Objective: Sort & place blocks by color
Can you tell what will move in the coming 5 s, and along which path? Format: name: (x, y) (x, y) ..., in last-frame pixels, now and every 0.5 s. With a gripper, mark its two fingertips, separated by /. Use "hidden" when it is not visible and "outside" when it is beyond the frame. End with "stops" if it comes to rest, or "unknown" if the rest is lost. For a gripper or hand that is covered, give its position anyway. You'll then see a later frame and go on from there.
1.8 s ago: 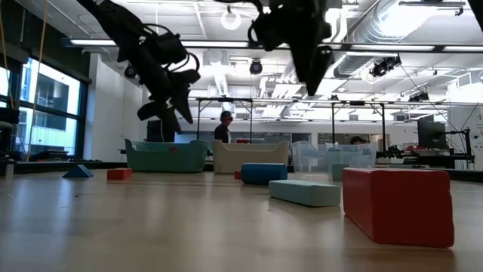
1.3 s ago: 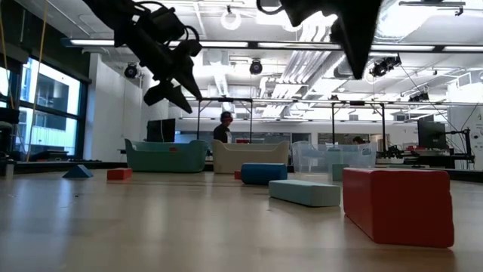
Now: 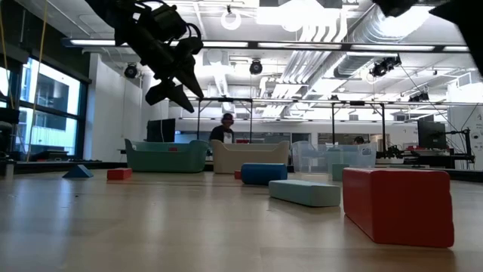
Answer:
dark blue block: hidden hidden hidden hidden hidden hidden hidden hidden (424, 94) (316, 86) (283, 78)
robot's right gripper: outside outside outside outside outside outside outside outside (419, 96)/(432, 107) (310, 86)/(318, 96) (277, 77)/(282, 85)

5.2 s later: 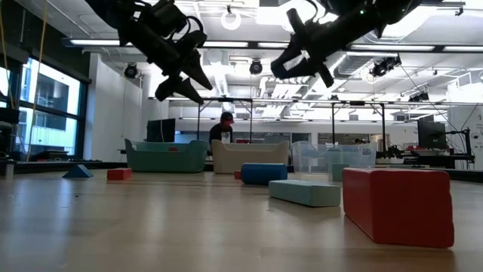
dark blue block: (278, 70) (277, 47) (264, 74) (265, 107) (266, 140) hidden hidden hidden hidden hidden hidden
robot's right gripper: (273, 68)/(278, 76) (271, 46)/(275, 52) (259, 77)/(264, 80) (256, 116)/(261, 118) (263, 144)/(269, 145) (267, 148)/(273, 150) (263, 148)/(272, 150) (257, 131)/(268, 134) (272, 124)/(282, 125) (285, 112)/(294, 110) (292, 74)/(303, 76)

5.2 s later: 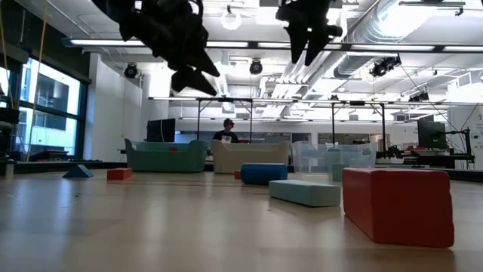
blue cylinder block: (264, 174) (264, 174) (264, 174) (264, 174) (264, 174) (264, 174) (264, 174) (266, 173) (272, 163) (284, 143) (266, 117)
robot's left gripper: (216, 88)/(219, 76) (239, 66)/(238, 56) (258, 83)/(255, 74) (260, 137)/(253, 134) (262, 149)/(255, 150) (258, 164)/(250, 168) (265, 169)/(258, 173) (254, 177)/(250, 179) (257, 174)/(257, 174) (276, 142)/(276, 142) (264, 116)/(264, 116)
robot's right gripper: (295, 64)/(306, 66) (298, 48)/(309, 51) (298, 47)/(309, 50) (298, 47)/(309, 50) (298, 47)/(309, 50) (298, 47)/(309, 50) (298, 47)/(309, 50) (298, 47)/(309, 50) (298, 47)/(309, 50) (298, 47)/(309, 50) (291, 44)/(303, 48)

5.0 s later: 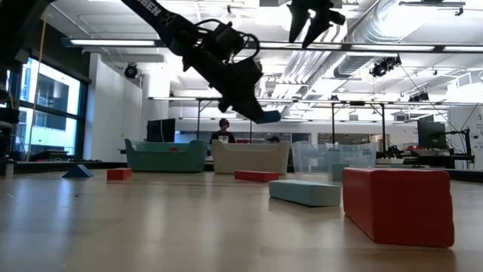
blue cylinder block: (266, 117) (246, 134) hidden hidden hidden hidden hidden hidden hidden hidden hidden
robot's left gripper: (264, 116)/(264, 116) (238, 130)/(238, 130) (234, 150)/(234, 150) (235, 152)/(236, 151) (234, 152)/(238, 150) (243, 118)/(248, 116) (239, 85)/(242, 83) (223, 66)/(227, 63) (205, 68)/(208, 65) stops
robot's right gripper: (291, 44)/(303, 48) (287, 42)/(300, 46) (289, 44)/(302, 49) (289, 45)/(303, 49) (294, 46)/(306, 52) (309, 45)/(321, 52) (321, 88)/(332, 93) (328, 120)/(334, 123) (336, 138)/(337, 140) (339, 157)/(336, 157) (340, 173)/(338, 171)

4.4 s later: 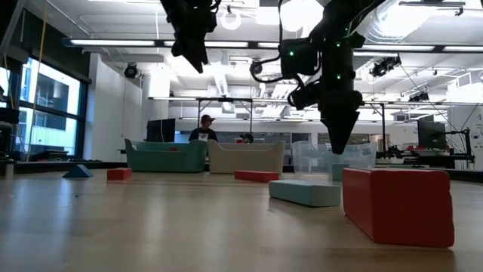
small teal block: (340, 172) (340, 172) (340, 172) (322, 147) (309, 126) (314, 120) (327, 128) (334, 147) (342, 155) (343, 162) (343, 164)
robot's right gripper: (338, 154)/(336, 153) (340, 171)/(338, 169) (338, 177)/(338, 175) (333, 167)/(335, 167) (302, 125)/(305, 125) (310, 123)/(314, 123) (320, 129)/(325, 129) (329, 150)/(334, 150) (338, 159)/(344, 157) (338, 159)/(345, 157) (332, 148)/(340, 148)

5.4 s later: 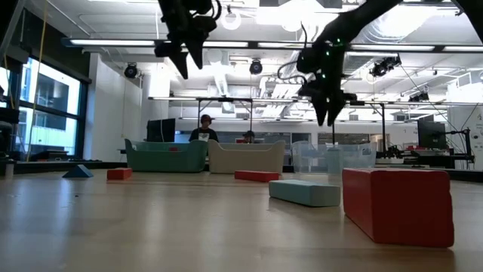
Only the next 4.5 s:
flat red block: (119, 174) (119, 174) (119, 174) (119, 174) (119, 174) (119, 174) (119, 174) (119, 174) (157, 156) (192, 130)
robot's left gripper: (190, 75)/(199, 70) (176, 93)/(190, 91) (163, 108)/(179, 108) (134, 130)/(153, 133) (116, 151)/(138, 155) (108, 171)/(132, 175) (116, 179)/(131, 181) (121, 180)/(122, 180) (160, 159)/(160, 159) (194, 131)/(194, 131)
robot's right gripper: (321, 126)/(328, 126) (310, 105)/(316, 105) (305, 100)/(311, 100) stops

